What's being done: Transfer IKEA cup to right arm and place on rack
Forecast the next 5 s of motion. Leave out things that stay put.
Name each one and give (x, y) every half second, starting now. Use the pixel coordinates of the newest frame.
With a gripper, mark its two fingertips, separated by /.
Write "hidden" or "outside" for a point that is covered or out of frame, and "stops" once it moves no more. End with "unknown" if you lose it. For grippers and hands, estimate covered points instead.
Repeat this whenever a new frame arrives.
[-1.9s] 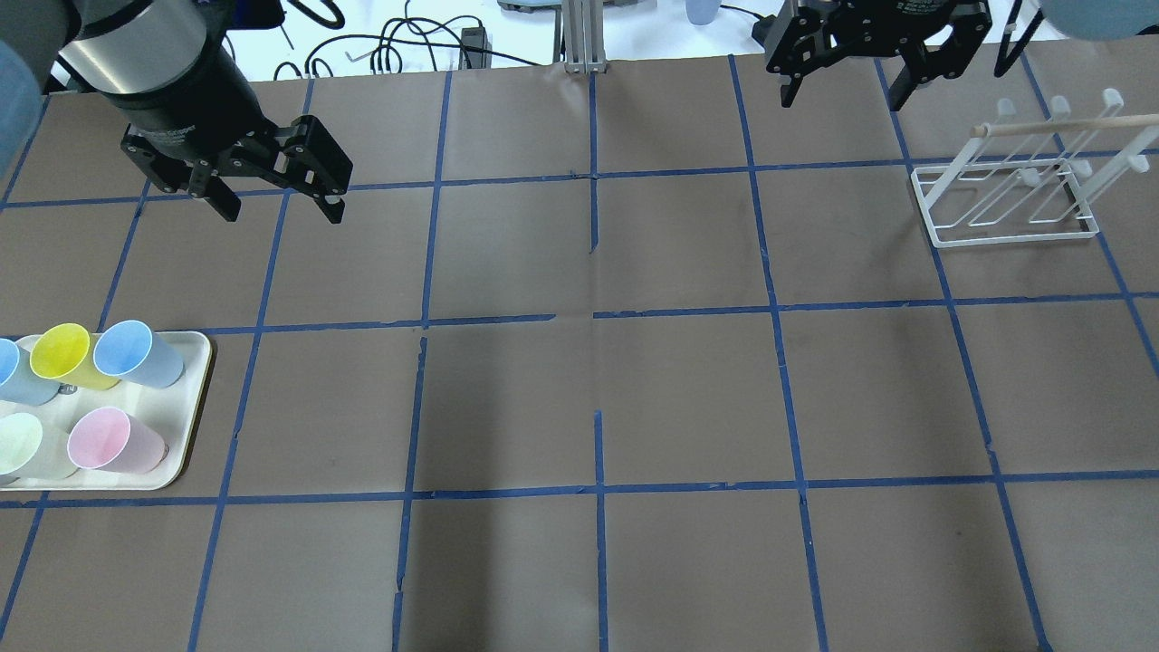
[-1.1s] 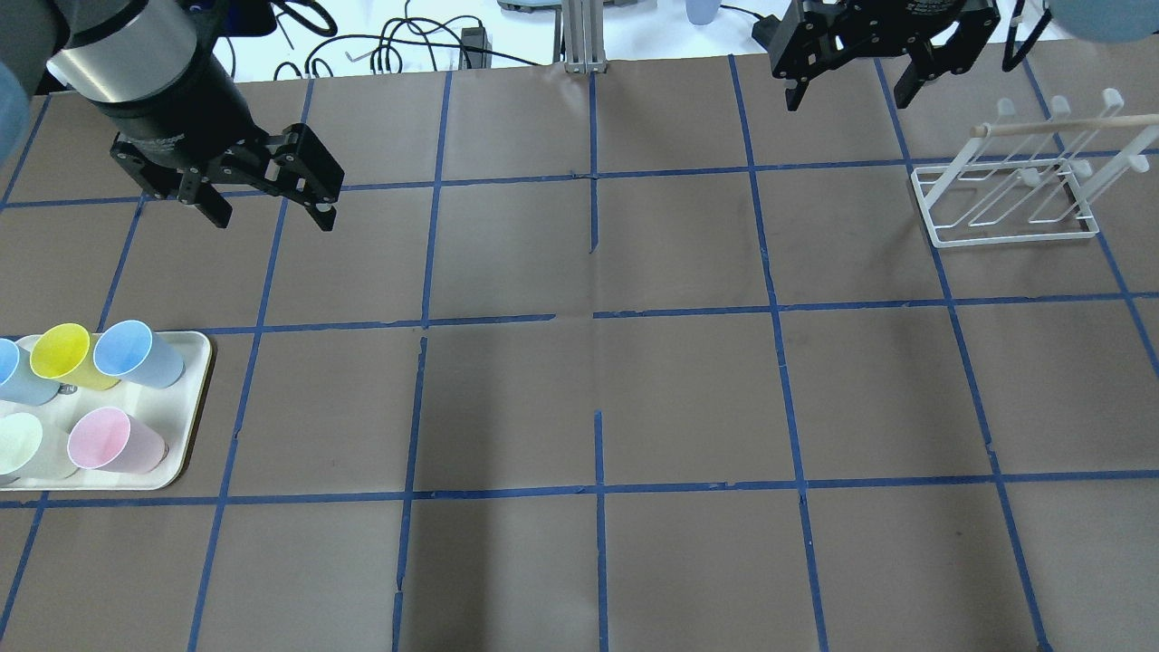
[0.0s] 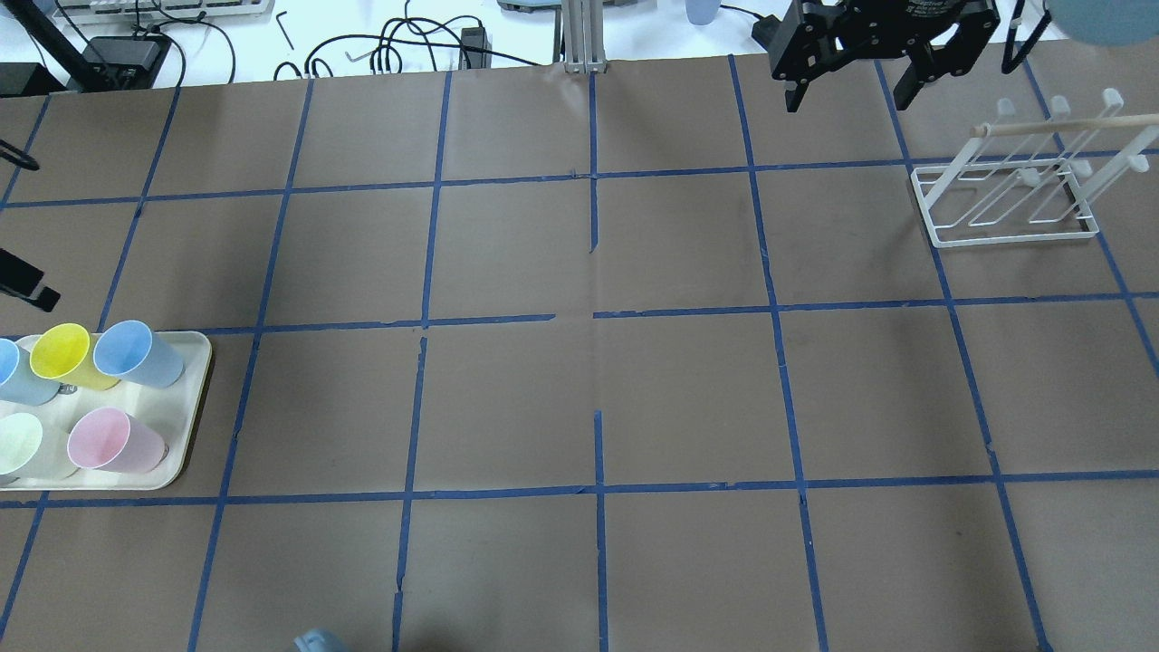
robot's left gripper: outside/(38, 309) outside outside outside outside outside outside outside outside (13, 285)/(13, 285) (205, 165)/(204, 163)

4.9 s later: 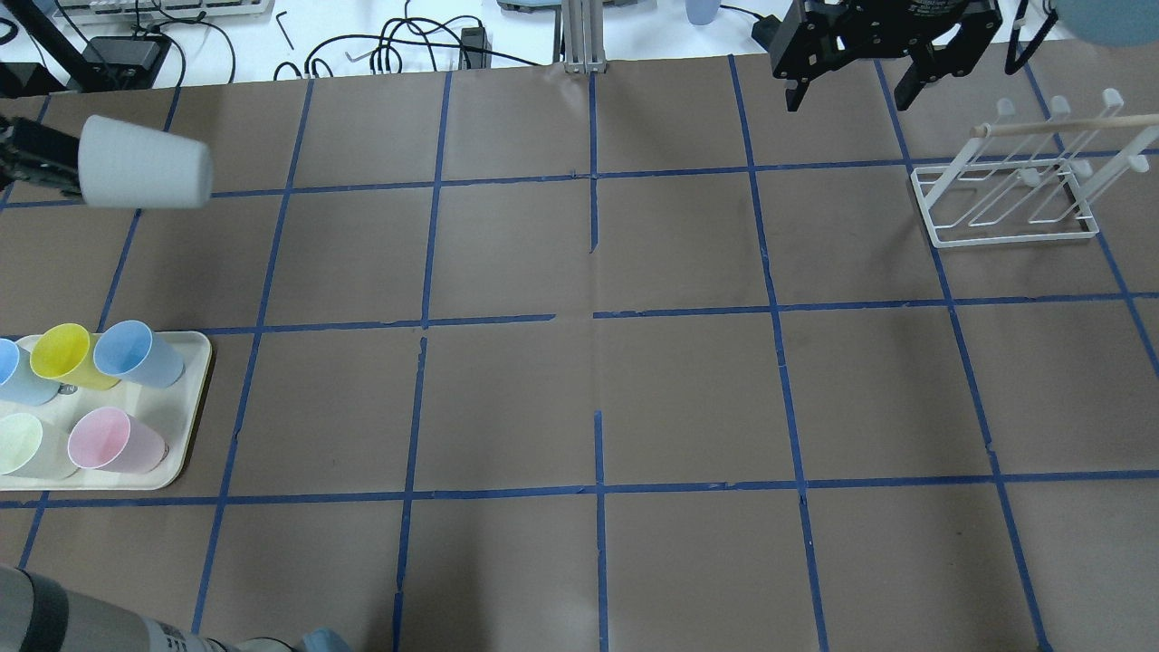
white plastic cup: (143, 165) (299, 85) (412, 71) (520, 64) (616, 62) (654, 83) (685, 100) (688, 105) stops
robot's left gripper: (165, 187)/(164, 186) (356, 96)/(355, 94) (496, 53)/(495, 50) (585, 74)/(585, 71) (632, 97)/(632, 94) (667, 112)/(667, 110) (689, 128)/(690, 126) (692, 132)/(693, 129) stops
robot's right gripper: (795, 103)/(894, 103) (806, 106)/(905, 108) (825, 94)/(916, 118) (913, 18)/(961, 100) outside/(892, 78) outside/(786, 90) outside/(771, 97) (744, 3)/(758, 122) (736, 23)/(751, 146) (731, 40)/(747, 160) (715, 47)/(732, 160)

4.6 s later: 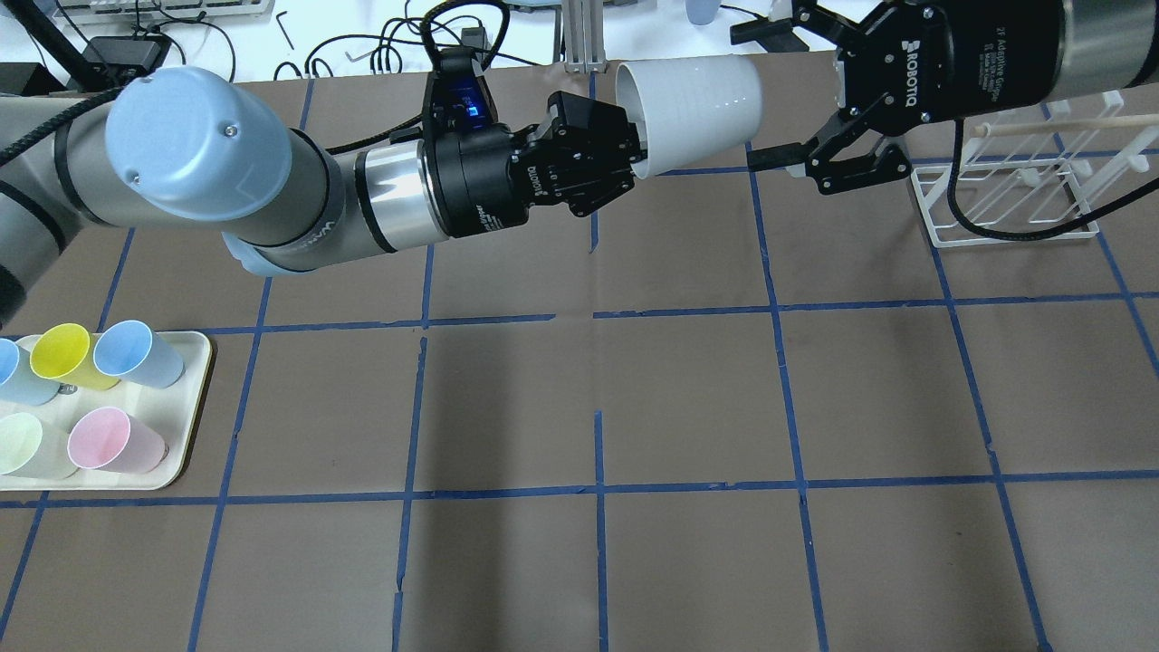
white plastic cup: (688, 112) (687, 115) (685, 117) (685, 112) (693, 102) (776, 94) (867, 92) (956, 124) (1024, 153) (1053, 146) (1055, 150)
robot's left gripper: (693, 140)/(693, 134) (693, 141)/(694, 133) (693, 142)/(694, 132) (693, 142)/(695, 130) (684, 150)/(688, 109) (648, 138)/(648, 87) (532, 154)/(521, 95) (446, 194)/(430, 140) (383, 261)/(403, 226) (276, 278)/(338, 274) (258, 239)/(348, 249)
robot's right gripper: (731, 41)/(746, 159) (708, 50)/(726, 162) (700, 62)/(716, 155) (700, 61)/(714, 147) (708, 51)/(722, 137) (776, 28)/(786, 113) (883, 52)/(911, 113) (956, 99)/(1005, 126) (1016, 140)/(1073, 144) (1043, 129)/(1102, 123) (1039, 138)/(1097, 131)

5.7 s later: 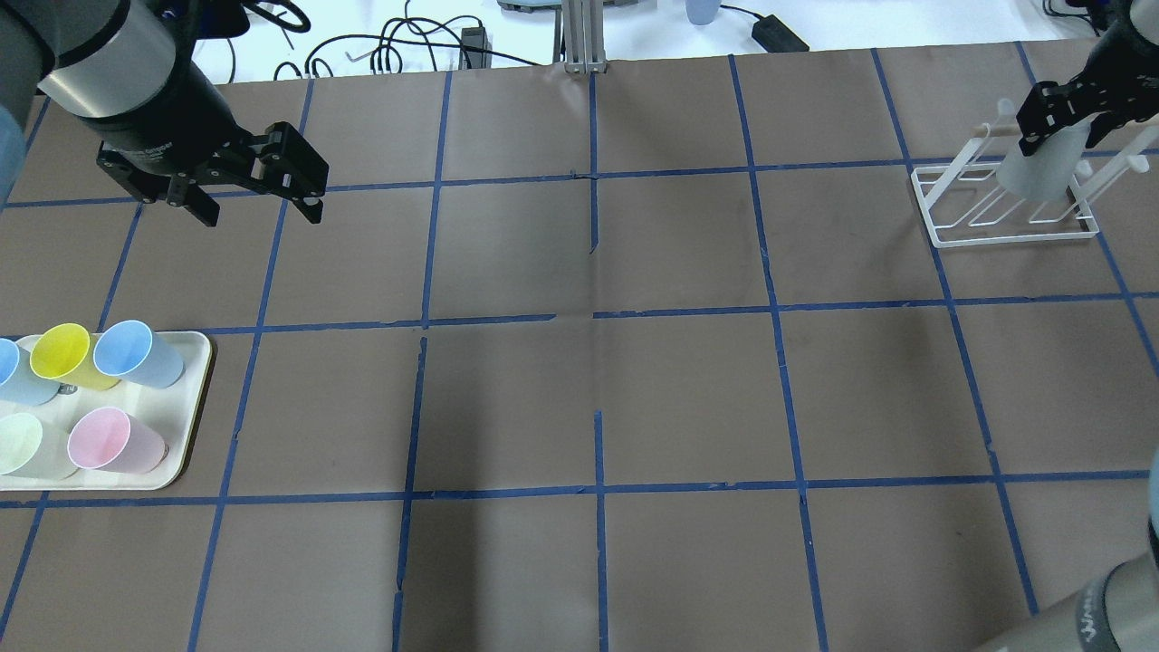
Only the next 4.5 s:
white plastic cup: (1045, 159) (1016, 188) stops
robot's left gripper: (224, 222)/(318, 218) (223, 223)/(318, 218) (223, 227)/(318, 220) (218, 216)/(314, 209) (215, 192)/(312, 187) (228, 193)/(323, 189) (236, 196)/(331, 188) stops
robot's right gripper: (1023, 151)/(1077, 145) (1009, 160)/(1075, 154) (1057, 121)/(1143, 115) (1076, 107)/outside (955, 167)/(1055, 142) (886, 197)/(990, 179) (858, 188)/(959, 169) (850, 164)/(951, 150) (838, 150)/(938, 141) (836, 150)/(936, 142)

